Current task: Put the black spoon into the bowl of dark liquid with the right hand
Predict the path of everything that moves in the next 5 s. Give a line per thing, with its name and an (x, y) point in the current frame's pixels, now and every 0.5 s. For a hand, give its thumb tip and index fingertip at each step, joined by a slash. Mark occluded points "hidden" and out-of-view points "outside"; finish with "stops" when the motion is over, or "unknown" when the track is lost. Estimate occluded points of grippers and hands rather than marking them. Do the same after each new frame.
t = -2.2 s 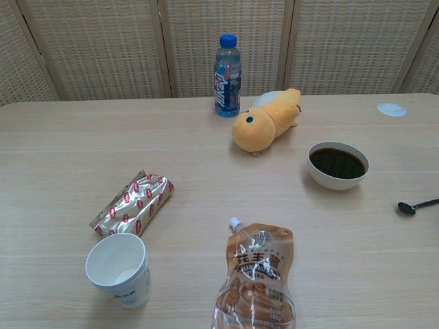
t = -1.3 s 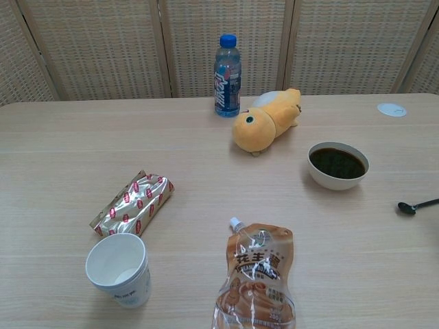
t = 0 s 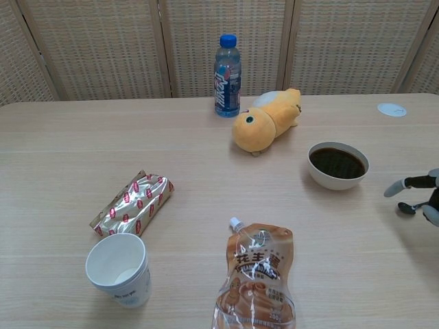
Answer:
black spoon: (423, 205) (423, 205) (425, 204) (431, 202) (437, 201) (432, 198) (427, 194) (428, 196) (427, 198) (427, 198) (429, 202)
right robot hand: (424, 208)/(385, 195) (427, 217)/(391, 205) (434, 221)/(400, 210) (438, 225)/(416, 213) (438, 226)/(431, 212) (438, 226)/(434, 212) outside outside outside outside outside

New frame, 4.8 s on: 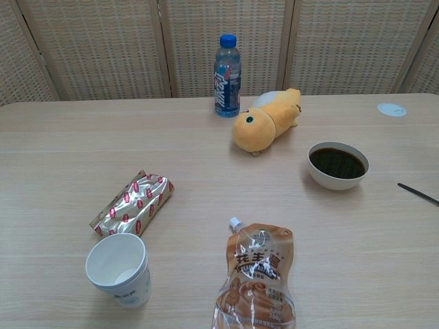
black spoon: (427, 198) (434, 208) (436, 221) stops
right robot hand: outside outside outside outside outside (438, 208)/(435, 192) (438, 222)/(436, 206) (438, 230)/(436, 215) (438, 232)/(431, 220) (437, 231)/(430, 225) (431, 228)/(425, 223)

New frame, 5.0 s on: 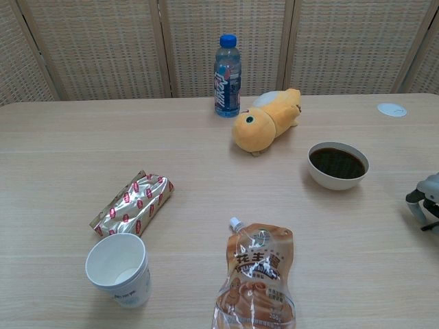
black spoon: (436, 223) (436, 220) (436, 220) (428, 204) (391, 155) (340, 133) (325, 145) (330, 163) (329, 159) (330, 168) (328, 162)
right robot hand: (431, 228)/(425, 223) (429, 228)/(427, 225) (429, 228)/(427, 225) (418, 212)/(414, 214) (383, 152)/(376, 154) (333, 119)/(325, 121) (316, 132)/(309, 135) (320, 151)/(315, 154) (318, 148)/(313, 150) (318, 159)/(313, 161) (315, 151)/(311, 153)

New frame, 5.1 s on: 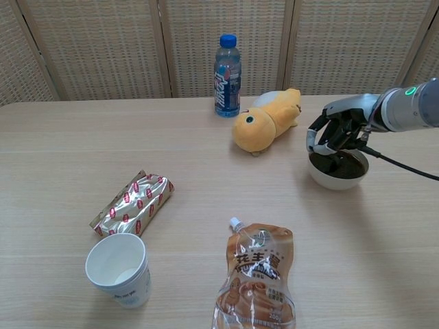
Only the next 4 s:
black spoon: (327, 160) (331, 168) (329, 160) (326, 163) (334, 163) (332, 165) stops
right robot hand: (314, 148)/(310, 151) (318, 161)/(313, 163) (316, 148)/(311, 151) (312, 153)/(308, 157) (322, 153)/(317, 155) (321, 160)/(314, 153) (325, 157)/(316, 139) (364, 129)/(359, 106) outside

